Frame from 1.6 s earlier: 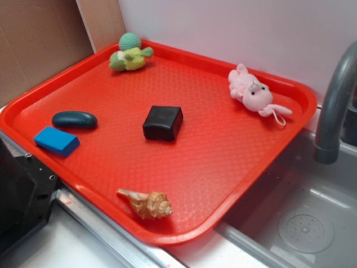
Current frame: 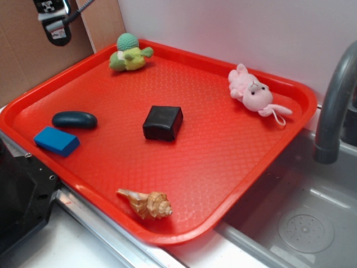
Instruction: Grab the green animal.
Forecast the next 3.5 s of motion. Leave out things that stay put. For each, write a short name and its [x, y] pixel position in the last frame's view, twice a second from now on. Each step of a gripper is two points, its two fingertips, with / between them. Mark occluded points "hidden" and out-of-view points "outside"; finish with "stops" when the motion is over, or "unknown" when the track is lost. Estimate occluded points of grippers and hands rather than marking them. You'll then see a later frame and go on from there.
green plush animal: [130, 59] [130, 59] [130, 59] [130, 58] [130, 58] [111, 50] [80, 36] [55, 26]
robot's right gripper: [69, 17]/[71, 37] [94, 22]/[99, 47] [110, 34]/[108, 58] [124, 41]/[120, 65] [135, 53]/[133, 70] [136, 61]/[136, 71] [95, 33]/[97, 42] [58, 25]/[59, 37]

